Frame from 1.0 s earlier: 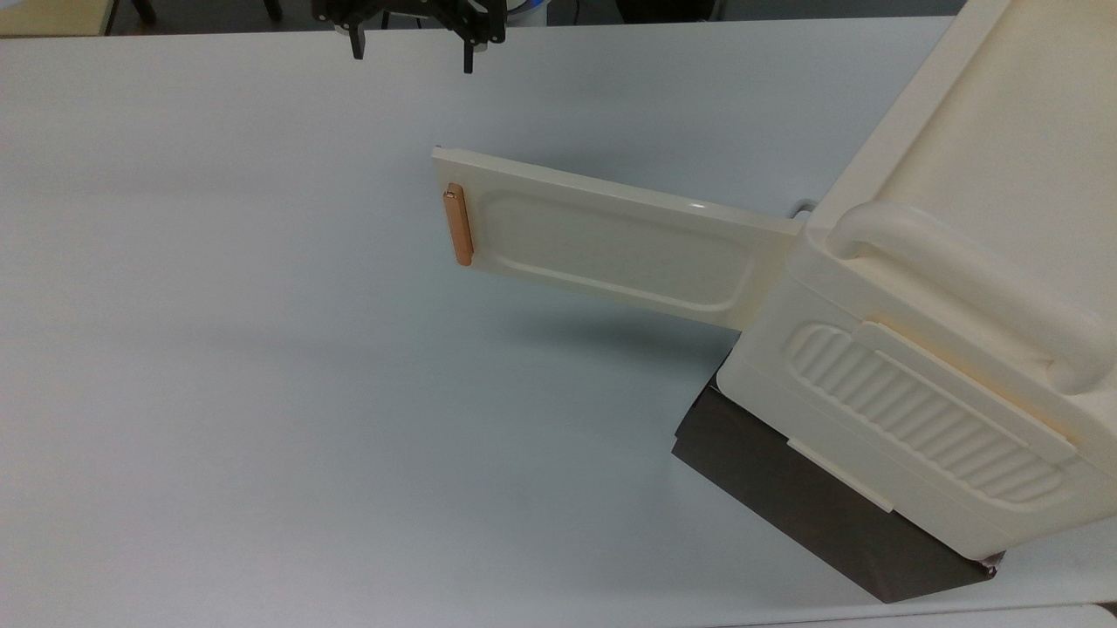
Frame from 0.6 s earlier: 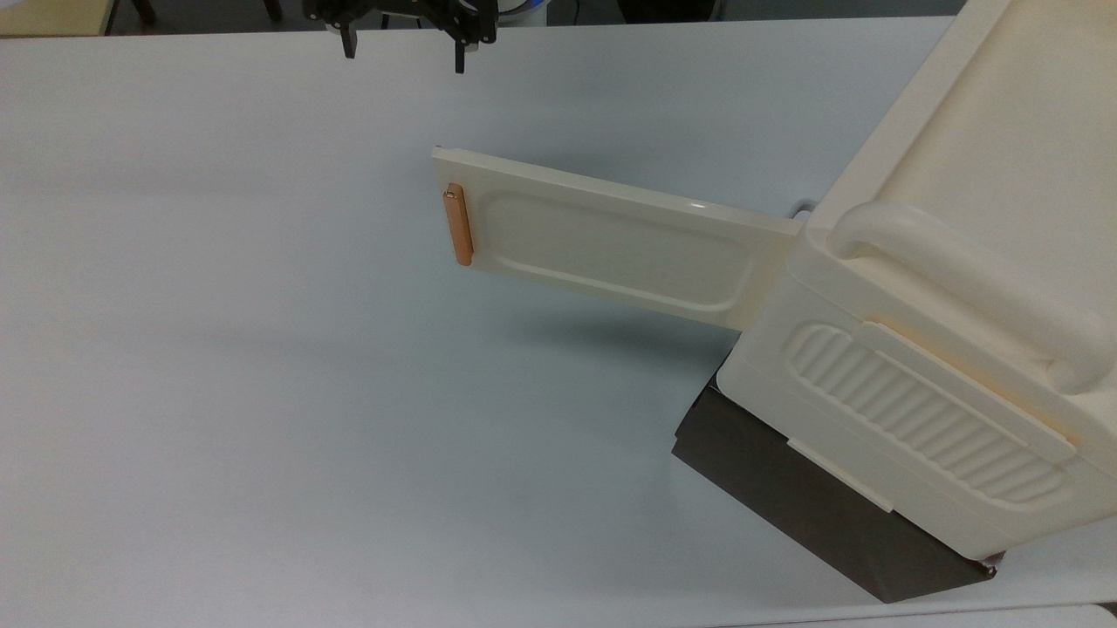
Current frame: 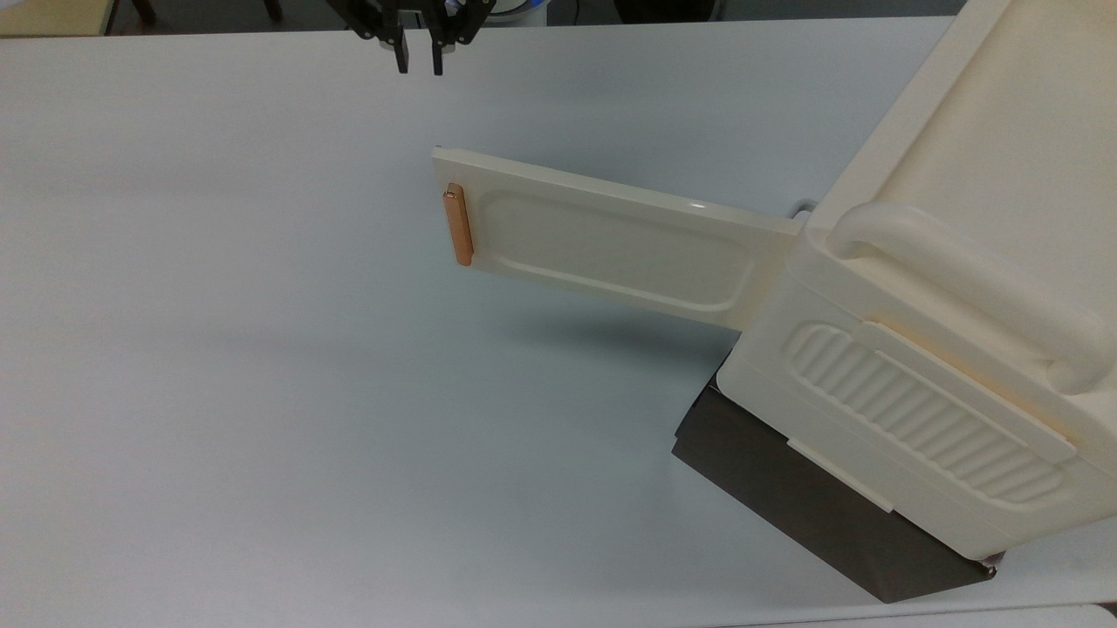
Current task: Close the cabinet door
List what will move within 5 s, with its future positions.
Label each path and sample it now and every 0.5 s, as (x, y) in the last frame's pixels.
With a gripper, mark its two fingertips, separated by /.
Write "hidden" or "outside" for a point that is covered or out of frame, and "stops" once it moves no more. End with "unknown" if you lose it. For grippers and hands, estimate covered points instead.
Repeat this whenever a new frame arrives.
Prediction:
cream cabinet door with orange handle: (613, 239) (613, 239) (613, 239) (620, 231) (648, 201) (693, 172) (814, 139) (876, 134) stops
gripper: (404, 65)/(441, 67) (426, 97)/(427, 97) (400, 125)/(401, 125) (459, 201)/(461, 201) (502, 155)/(503, 155) (592, 111)/(593, 111) (745, 40)/(746, 40) (666, 69)/(667, 69) (465, 100)/(466, 100) (420, 96)/(427, 97) (386, 77)/(462, 90)

